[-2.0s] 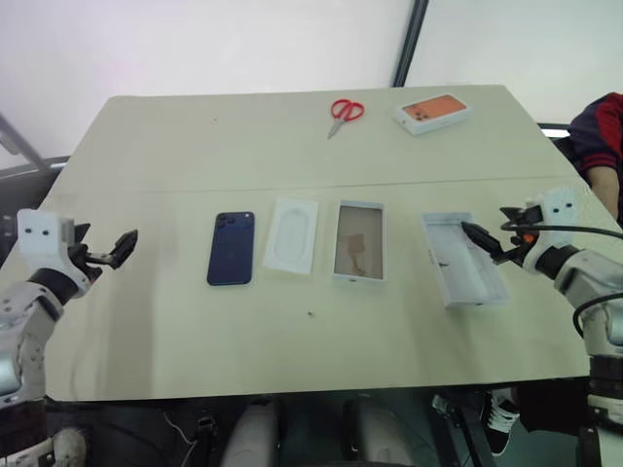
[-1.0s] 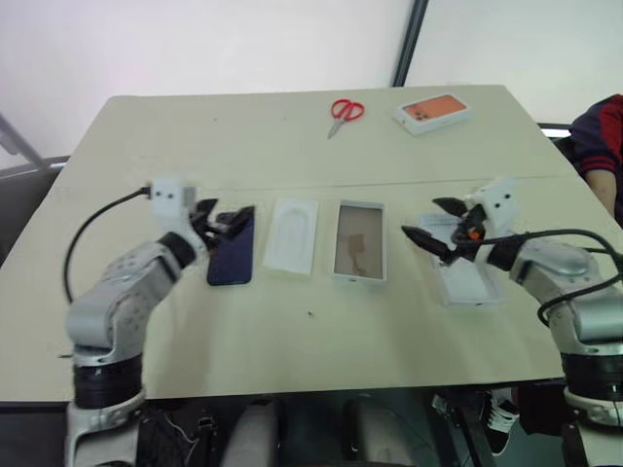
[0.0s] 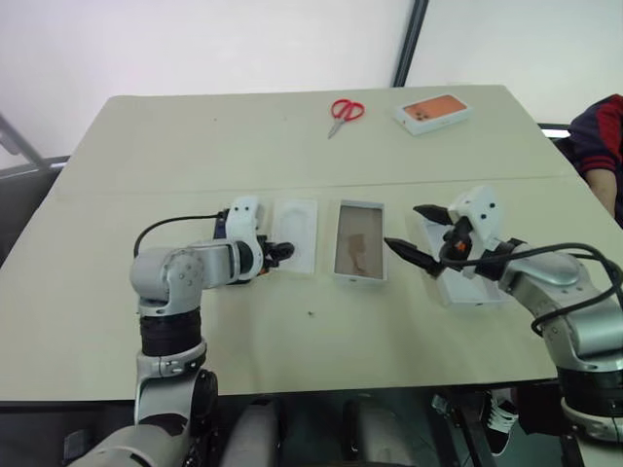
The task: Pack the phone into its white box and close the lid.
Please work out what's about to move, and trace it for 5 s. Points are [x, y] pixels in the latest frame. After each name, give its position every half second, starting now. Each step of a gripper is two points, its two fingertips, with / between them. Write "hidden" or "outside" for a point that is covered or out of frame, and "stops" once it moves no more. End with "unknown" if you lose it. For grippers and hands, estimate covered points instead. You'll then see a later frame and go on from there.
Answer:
white insert tray: [291, 235] [294, 217] [328, 201] [351, 228] [364, 241] stops
left gripper: [294, 247]/[276, 247] [278, 223]/[284, 237] [310, 207]/[309, 216] [335, 228]/[335, 235] [331, 240]/[324, 239] [284, 254]/[259, 237] [266, 277]/[236, 249] [270, 289]/[242, 258] [284, 307]/[260, 270] [294, 315]/[271, 277] [280, 303]/[255, 268]
right gripper: [384, 238]/[413, 208] [386, 265]/[408, 231] [396, 262]/[421, 228] [400, 261]/[426, 229] [391, 255]/[411, 229] [370, 242]/[377, 232] [361, 228]/[363, 224] [360, 233]/[362, 229] [358, 254]/[360, 251] [357, 253]/[359, 249] [353, 273]/[362, 251]

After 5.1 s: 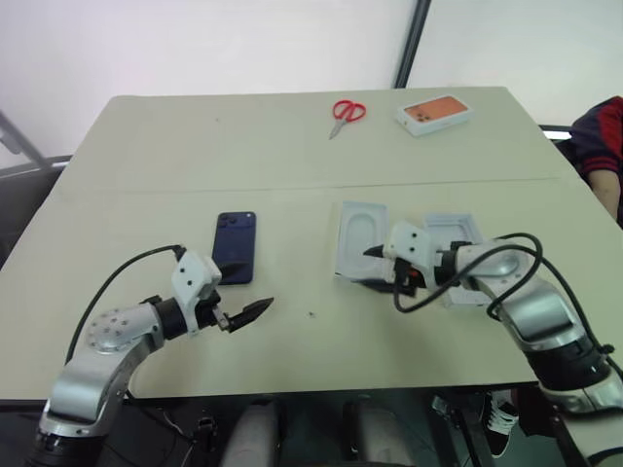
white insert tray: [361, 240] [359, 242] [357, 256] [354, 272] stops
white box base: [360, 242] [359, 245] [357, 259] [355, 275] stops
left gripper: [274, 298]/[248, 264] [282, 309]/[260, 271] [283, 313]/[262, 273] [278, 310]/[256, 271] [240, 281]/[211, 263] [201, 252]/[165, 254] [213, 252]/[179, 256] [225, 252]/[193, 256] [249, 254]/[221, 259] [247, 252]/[228, 258] [236, 251]/[233, 258]
right gripper: [351, 281]/[363, 253] [363, 292]/[366, 274] [366, 300]/[367, 294] [369, 323]/[366, 307] [320, 290]/[319, 280] [272, 258]/[273, 253] [266, 270]/[267, 266] [263, 270]/[264, 266] [254, 270]/[255, 266] stops

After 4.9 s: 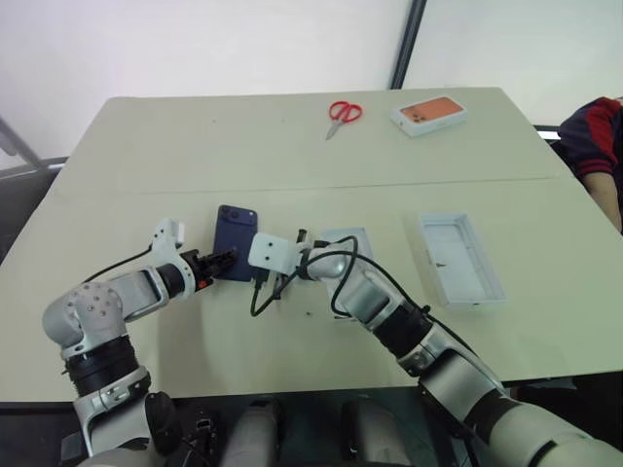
dark blue phone: [235, 243] [240, 237] [311, 232] [334, 251] [342, 267] [350, 271] [345, 271] [352, 271] stops
left gripper: [237, 251]/[234, 259] [236, 251]/[233, 257] [309, 243]/[306, 250] [334, 258]/[331, 264] [344, 269]/[340, 275] [350, 289]/[329, 291] [288, 246]/[257, 246] [273, 301]/[250, 263] [278, 305]/[257, 266] [284, 294]/[260, 260] [299, 282]/[281, 256]
right gripper: [254, 270]/[255, 267] [272, 259]/[273, 255] [357, 247]/[359, 243] [369, 241]/[371, 239] [375, 238]/[376, 235] [374, 238]/[376, 234] [368, 238]/[370, 234] [314, 267]/[316, 263] [328, 278]/[330, 274] [375, 255]/[377, 252] [405, 249]/[407, 245]

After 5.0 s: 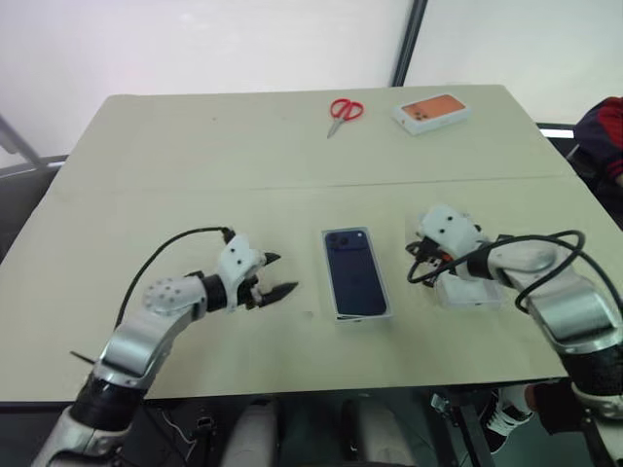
dark blue phone: [354, 272] [354, 272] [367, 271] [390, 270] [388, 270] [388, 270] [388, 270] [388, 270] [388, 270] hidden hidden
white box base: [355, 275] [355, 275] [368, 274] [391, 272] [389, 271] [389, 271] [389, 271] [389, 271] [389, 271] hidden hidden
white box lid with blue phone picture: [463, 259] [463, 259] [463, 259] [463, 259] [463, 259] [463, 259] [454, 233] [387, 216] [327, 248] [349, 256] [372, 264]
left gripper: [299, 282]/[281, 256] [303, 277]/[301, 274] [342, 281]/[340, 278] [365, 278]/[363, 275] [352, 262]/[350, 259] [326, 270]/[325, 268] [324, 270]/[323, 267] [302, 259]/[300, 256] [292, 247]/[290, 244] [308, 246]/[306, 243] [324, 245]/[322, 242]
right gripper: [405, 249]/[407, 245] [392, 266]/[394, 262] [395, 274]/[397, 270] [420, 272]/[422, 269] [431, 262]/[437, 251] [425, 263]/[454, 251] [426, 243]/[435, 240] [373, 224]/[380, 225] [326, 250]/[333, 250] [371, 250]/[374, 246] [415, 250]/[416, 242]

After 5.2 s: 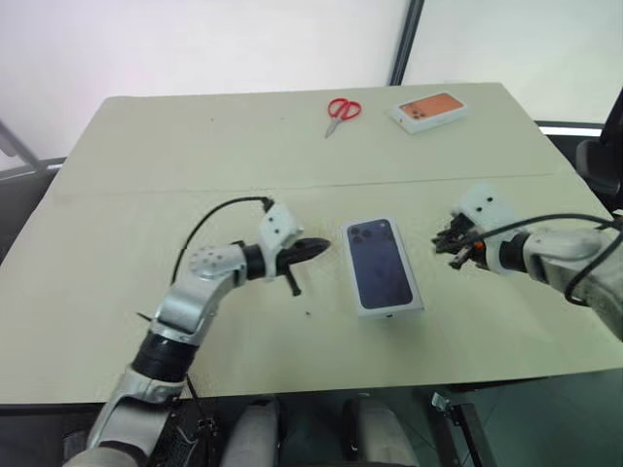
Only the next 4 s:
white box lid with blue phone picture: [381, 268] [385, 269] [386, 268] [390, 267] [392, 267] stops
left gripper: [331, 244]/[329, 241] [343, 269]/[341, 266] [355, 276]/[353, 273] [359, 273]/[357, 270] [358, 269]/[356, 266] [357, 264]/[355, 261] [342, 239]/[340, 236] [303, 235]/[301, 232] [265, 232]/[263, 229]
right gripper: [433, 250]/[432, 240] [419, 249]/[421, 246] [414, 259]/[416, 255] [418, 263]/[420, 259] [424, 261]/[426, 257] [429, 257]/[431, 254] [435, 247]/[437, 243] [436, 234]/[438, 231] [436, 222]/[438, 219]

